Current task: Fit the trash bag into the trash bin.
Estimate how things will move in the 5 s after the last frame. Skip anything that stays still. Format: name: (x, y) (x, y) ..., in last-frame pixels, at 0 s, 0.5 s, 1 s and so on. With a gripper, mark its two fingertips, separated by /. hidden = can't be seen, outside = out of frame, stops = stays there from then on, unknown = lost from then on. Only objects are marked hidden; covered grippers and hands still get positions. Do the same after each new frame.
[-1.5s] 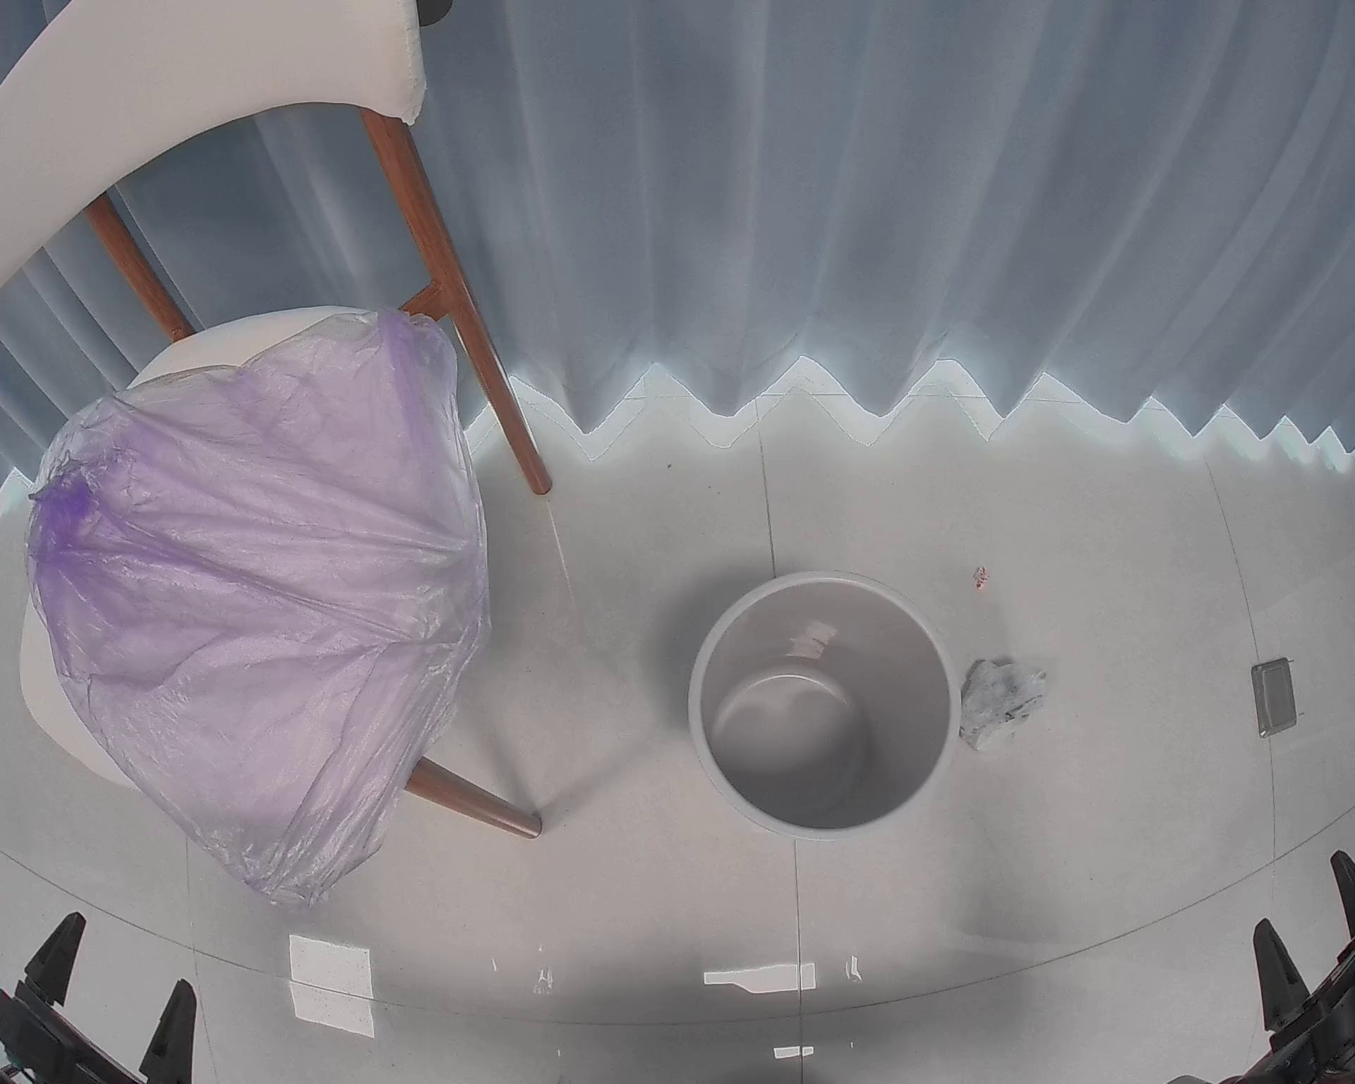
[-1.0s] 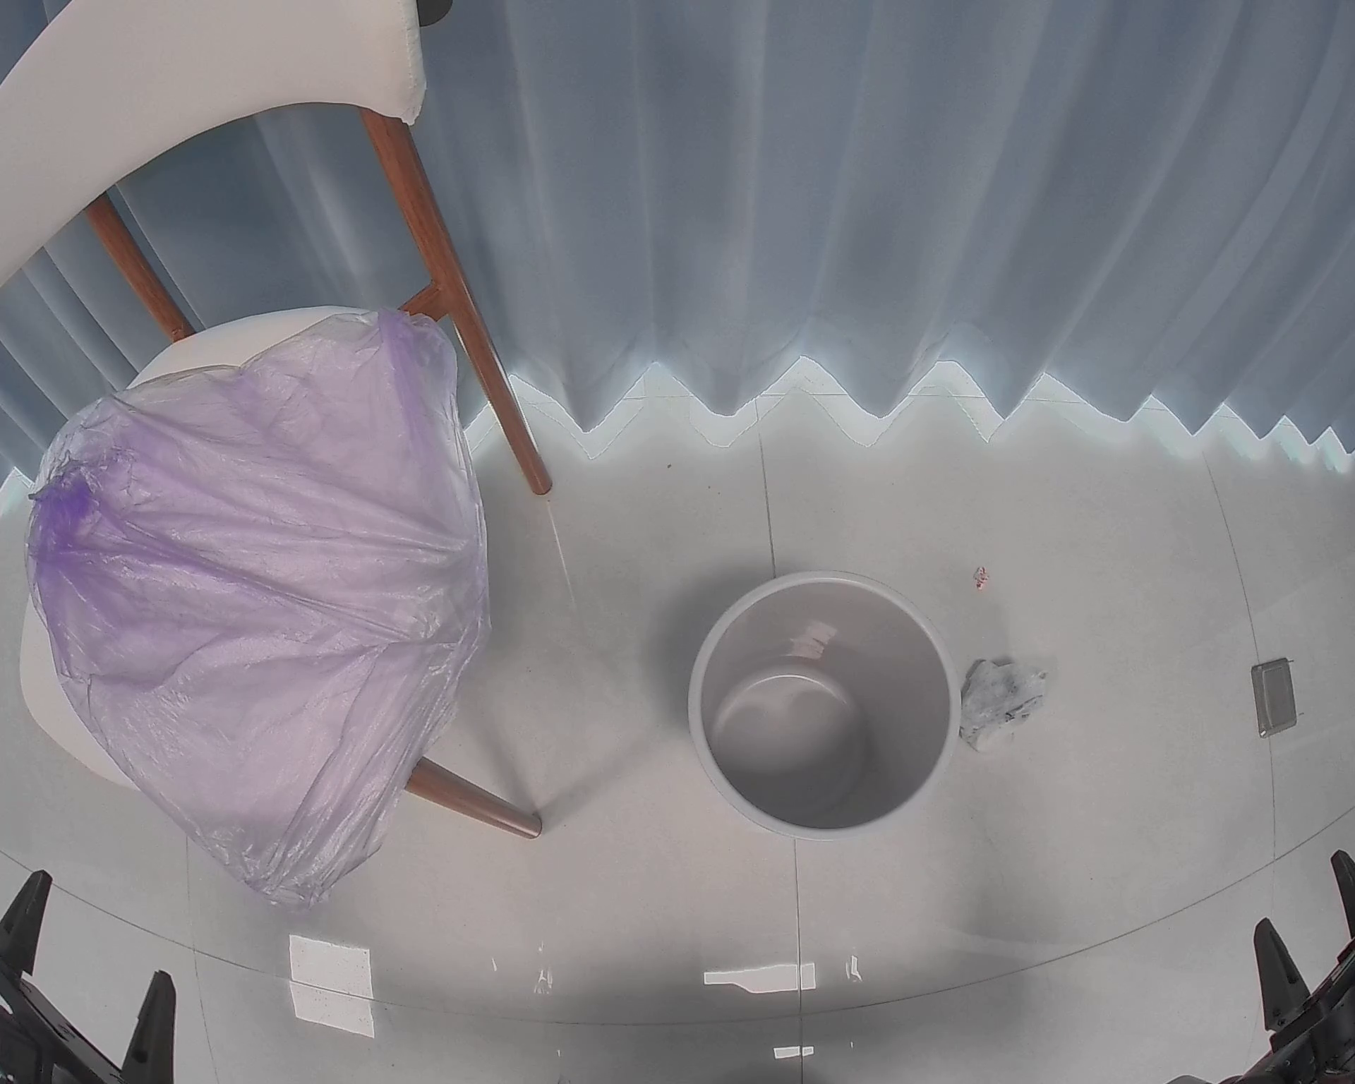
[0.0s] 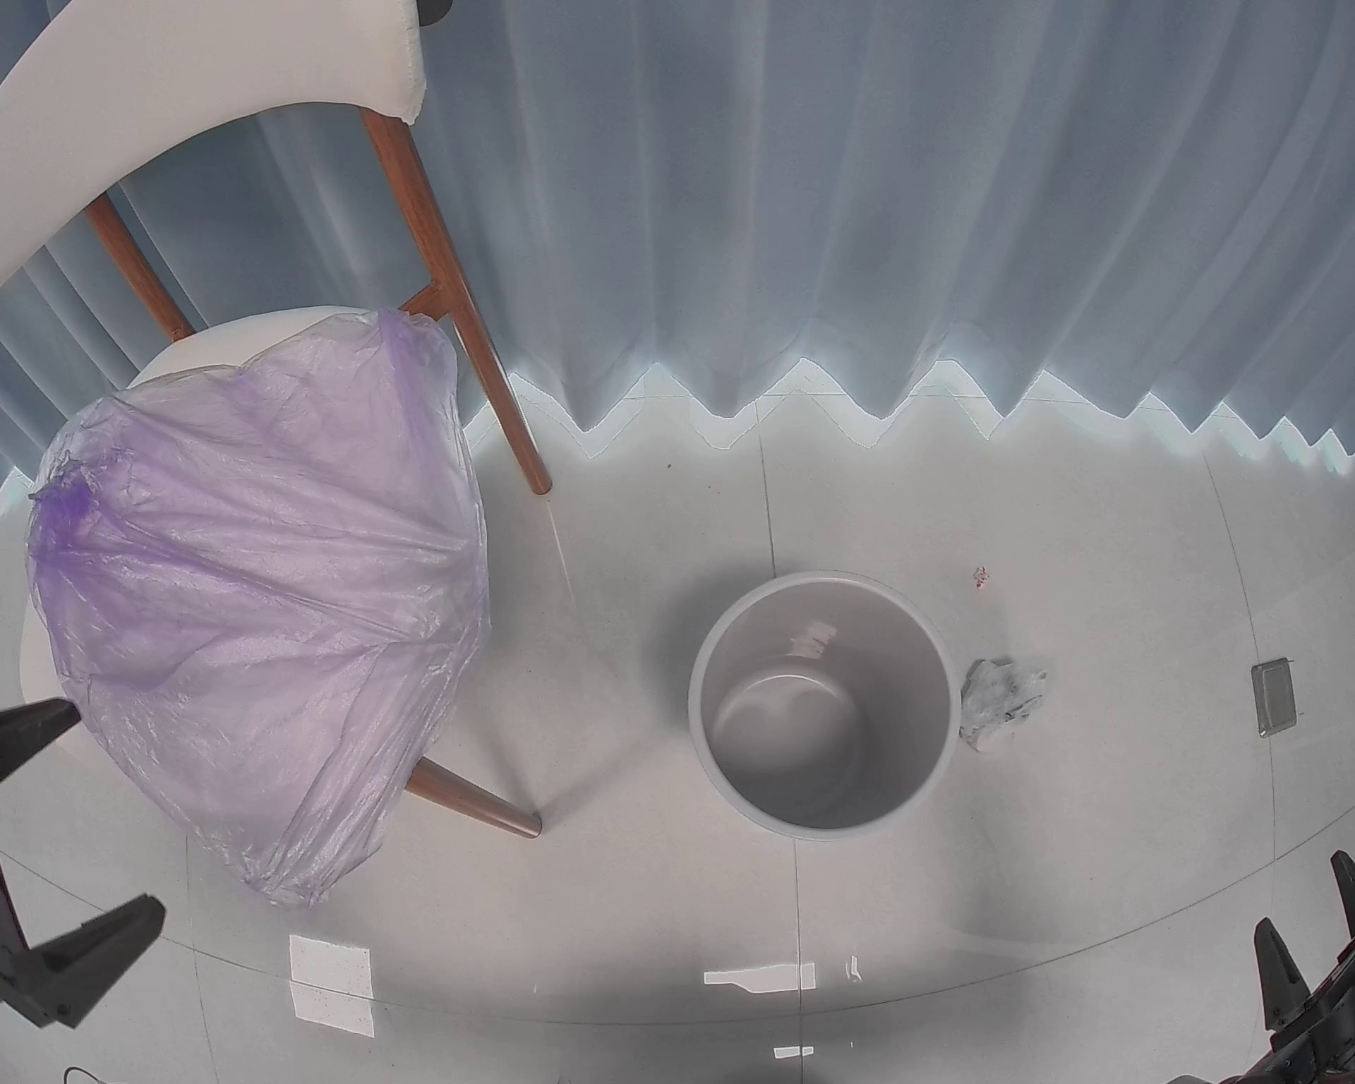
purple plastic trash bag: (271, 586) (271, 586) (271, 586) (271, 586) (271, 586) (271, 586) (271, 586) (288, 576) (309, 562) (330, 549) (480, 532)
robot's left gripper: (74, 710)/(151, 901) (232, 553)/(315, 773) (296, 500)/(432, 671) (364, 501)/(516, 661) (382, 568)/(503, 714) (382, 554)/(498, 681) (374, 555)/(483, 675) (414, 588)/(431, 605) (370, 527)/(377, 533) (435, 430)/(445, 432) (669, 301)/(680, 299)

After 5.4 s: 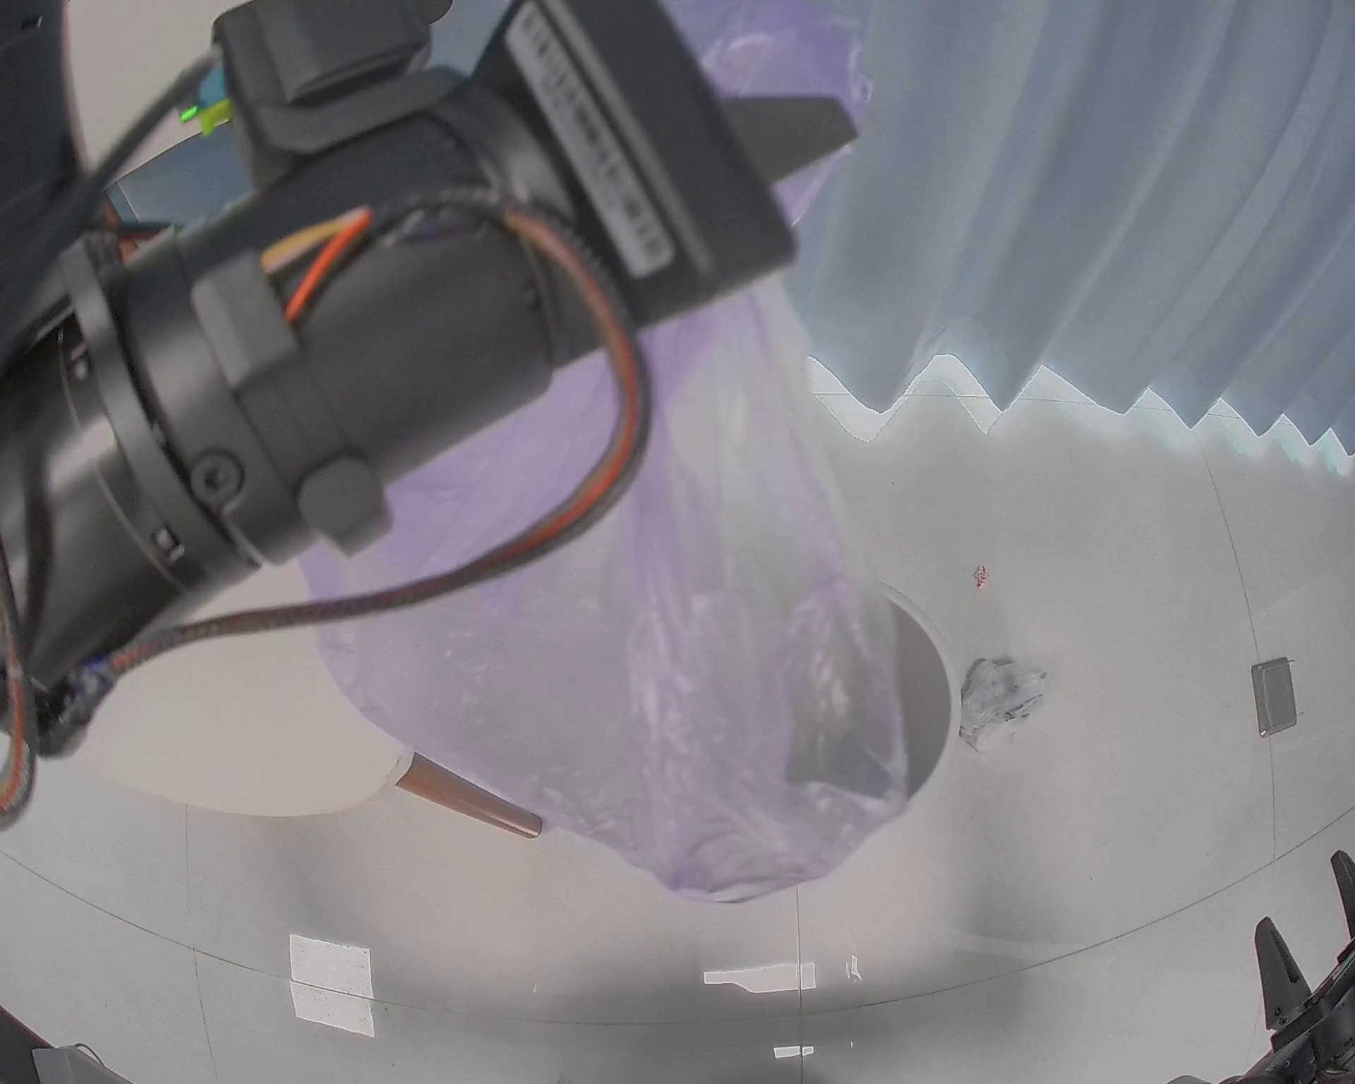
purple plastic trash bag: (625, 519) (754, 609) (857, 677) (857, 652) (864, 648) (882, 676) (888, 678) (878, 668) (864, 666) (854, 706) (845, 745)
robot's left gripper: (845, 122)/(857, 115) (1126, 195)/(1140, 188) (1045, 448)/(1057, 446) (990, 448)/(999, 446) (1004, 476)/(1012, 475) (1040, 504)/(1047, 504) (1035, 512)/(1042, 512) (976, 527)/(982, 527) (906, 557)/(912, 558) (881, 613)/(887, 615) (858, 714)/(863, 718)

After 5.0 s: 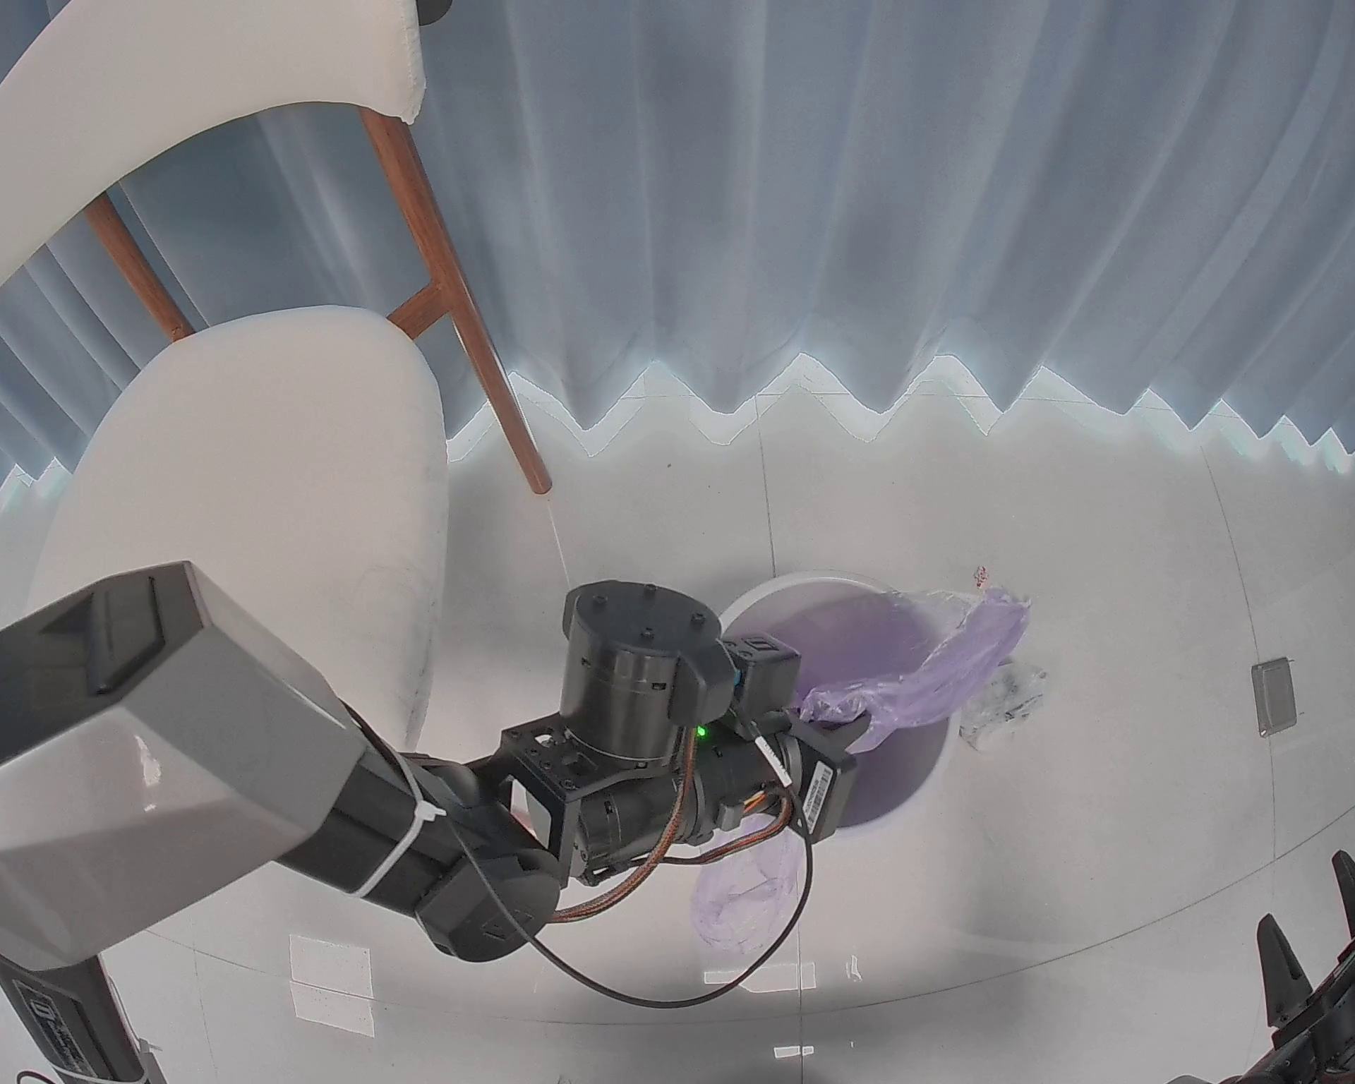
robot's left gripper: (858, 714)/(863, 718) (836, 700)/(842, 704) (838, 700)/(843, 705) (842, 682)/(848, 686) (842, 689)/(847, 693) (837, 698)/(842, 702) (835, 699)/(840, 703) (830, 710)/(835, 715) (801, 675)/(871, 730) (729, 622)/(850, 709) (679, 655)/(798, 738)
robot's right gripper: (1262, 926)/(1330, 865) (1261, 928)/(1331, 864) (1279, 839)/(1300, 821) (1106, 811)/(1156, 846) (1043, 718)/(1102, 773) (1003, 655)/(1066, 716) (962, 644)/(1027, 705) (956, 658)/(981, 684) (971, 663)/(974, 667) (979, 669)/(983, 670) (997, 669)/(1001, 670)

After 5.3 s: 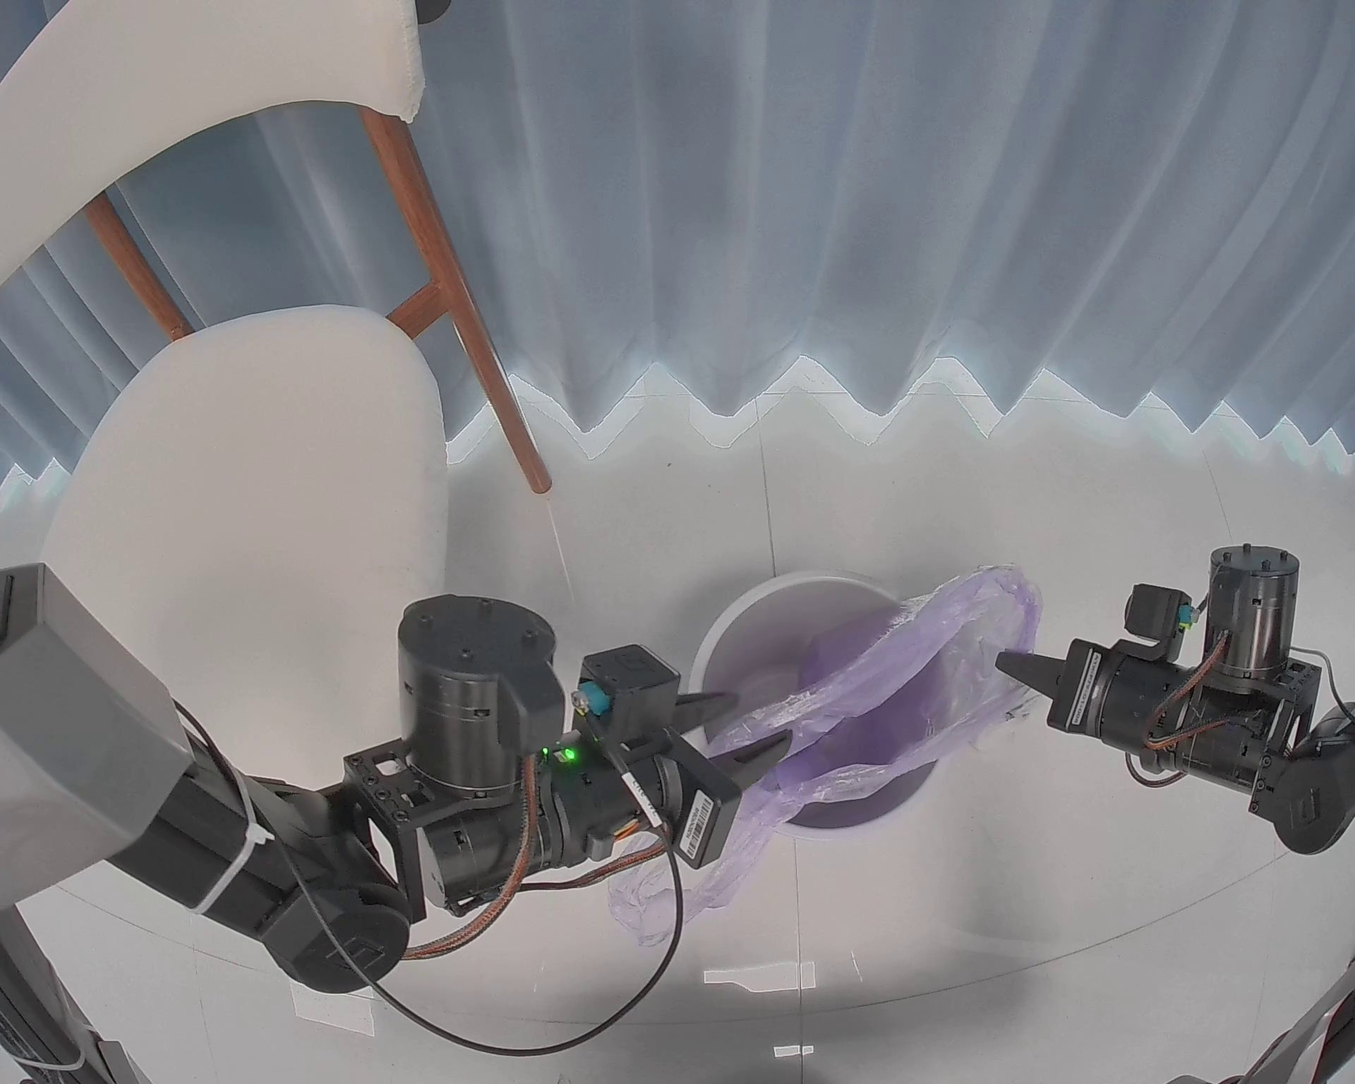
purple plastic trash bag: (841, 733) (860, 743) (880, 754) (889, 761) (864, 753) (866, 741) (860, 734) (829, 734) (798, 733) (774, 731) (780, 728)
robot's left gripper: (736, 703)/(783, 738) (781, 714)/(786, 719) (841, 694)/(847, 696) (870, 701)/(877, 703) (864, 692)/(871, 693) (874, 550)/(881, 548) (843, 665)/(850, 664) (753, 639)/(760, 639) (699, 645)/(705, 646) (697, 647)/(703, 648) (657, 667)/(662, 668)
robot's right gripper: (1000, 669)/(1004, 670) (1006, 708)/(1010, 708) (1023, 693)/(1027, 693) (1035, 688)/(1039, 688) (1036, 699)/(1040, 699) (1039, 709)/(1042, 708) (1038, 710)/(1042, 710) (1022, 746)/(1025, 744) (999, 710)/(1002, 710) (989, 657)/(992, 657) (973, 671)/(977, 671)

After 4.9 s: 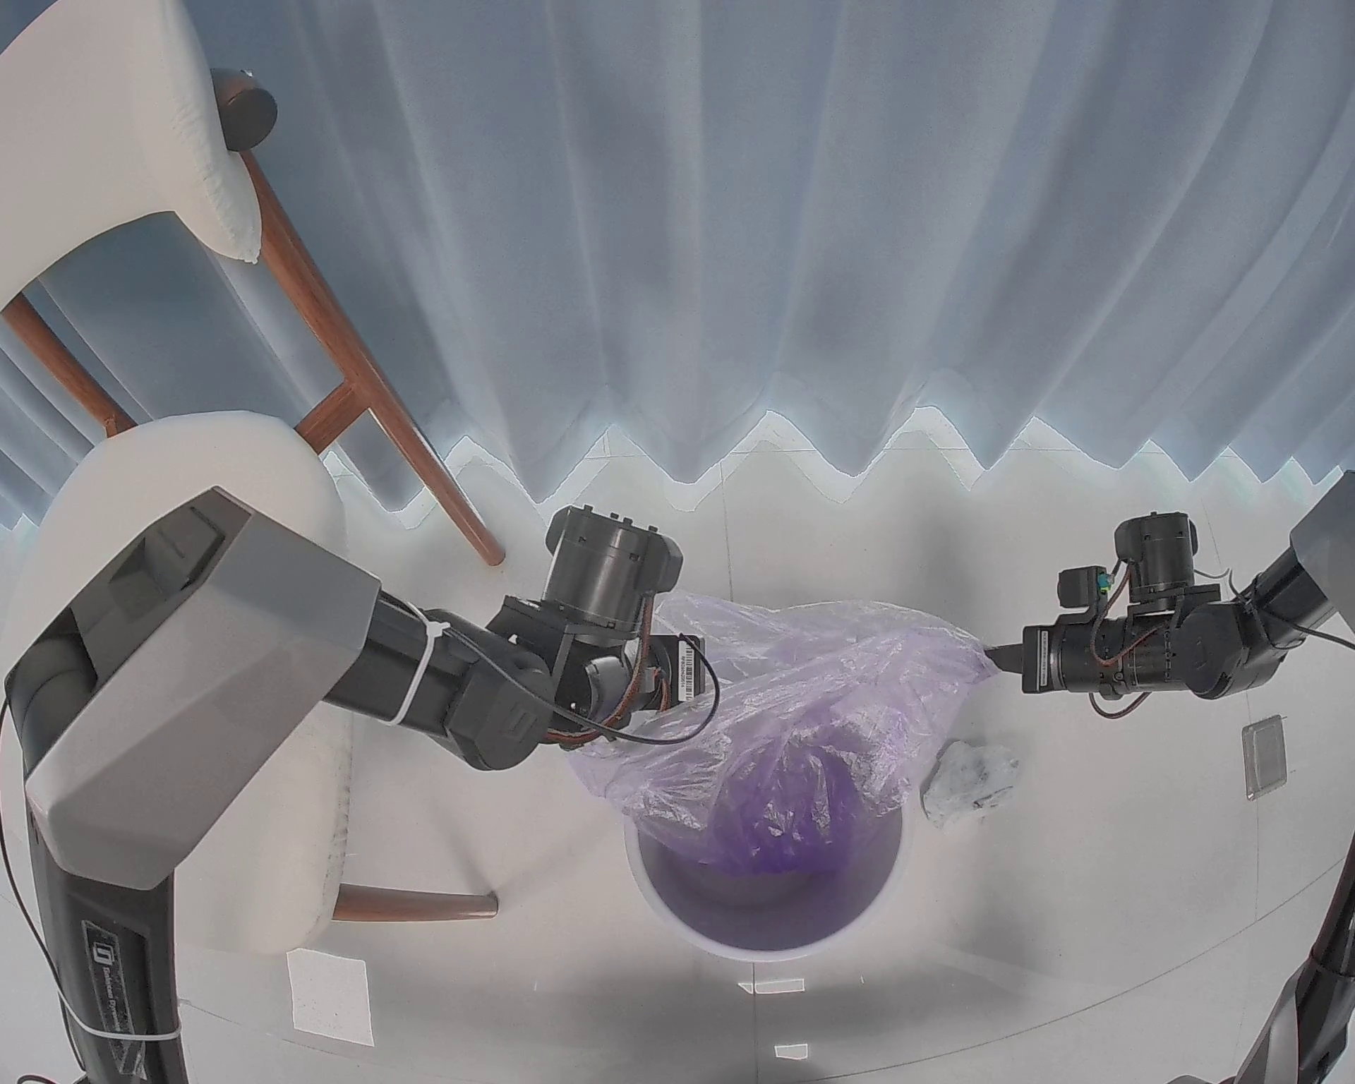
purple plastic trash bag: (779, 724) (781, 743) (796, 760) (785, 747) stops
robot's left gripper: (662, 662)/(667, 662) (642, 692)/(648, 693) (639, 700)/(648, 701) (582, 665)/(693, 659) (522, 639)/(642, 607) (538, 717)/(648, 618) (598, 833)/(663, 669) (534, 850)/(579, 713) (629, 913)/(717, 806) (647, 820)/(711, 705) (676, 781)/(694, 748)
robot's right gripper: (976, 665)/(979, 665) (967, 703)/(970, 703) (964, 742)/(970, 742) (959, 754)/(1016, 754) (1003, 667)/(1042, 734) (1033, 683)/(1066, 764) (1069, 728)/(1099, 809) (1049, 666)/(1081, 765) (961, 637)/(1004, 745) (900, 659)/(951, 757) (923, 735)/(927, 740)

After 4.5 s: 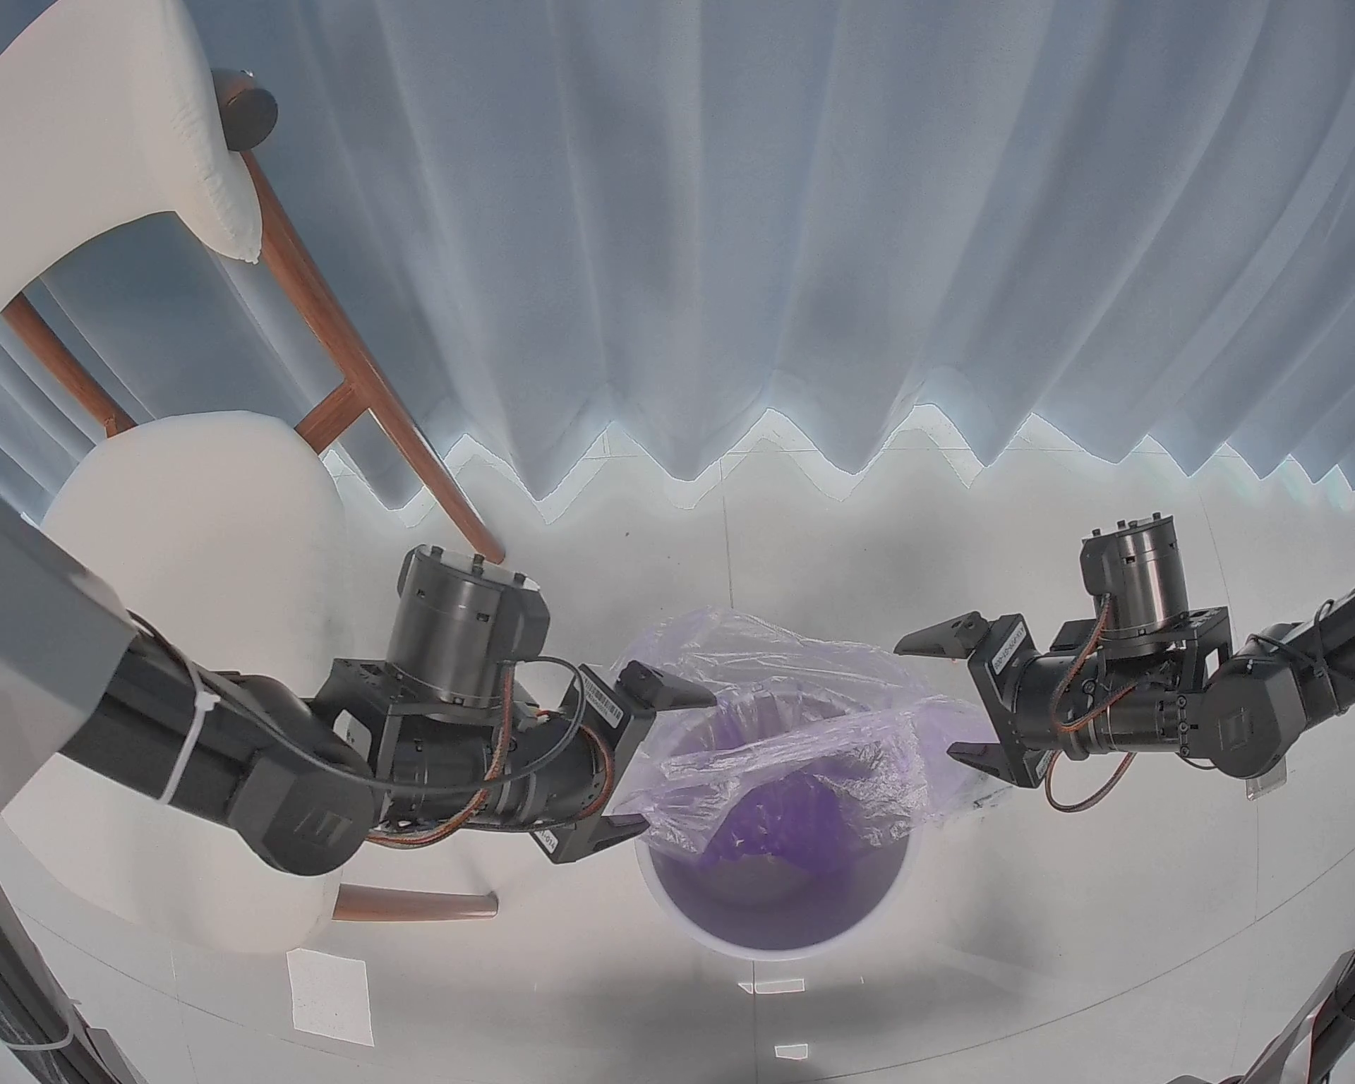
robot's left gripper: (647, 820)/(711, 705) (676, 781)/(694, 748) (646, 816)/(649, 811) (624, 858)/(628, 854) (611, 858)/(616, 854) (634, 888)/(639, 886) (622, 916)/(628, 915) (637, 895)/(643, 894) (617, 895)/(645, 892) (547, 901)/(666, 895) (540, 801)/(663, 807)
robot's right gripper: (900, 659)/(951, 757) (923, 735)/(927, 740) (943, 835)/(947, 838) (934, 854)/(938, 857) (931, 844)/(935, 848) (946, 844)/(951, 847) (930, 872)/(935, 873) (923, 836)/(928, 837) (915, 821)/(937, 826) (940, 859)/(1025, 868) (961, 772)/(1047, 772)

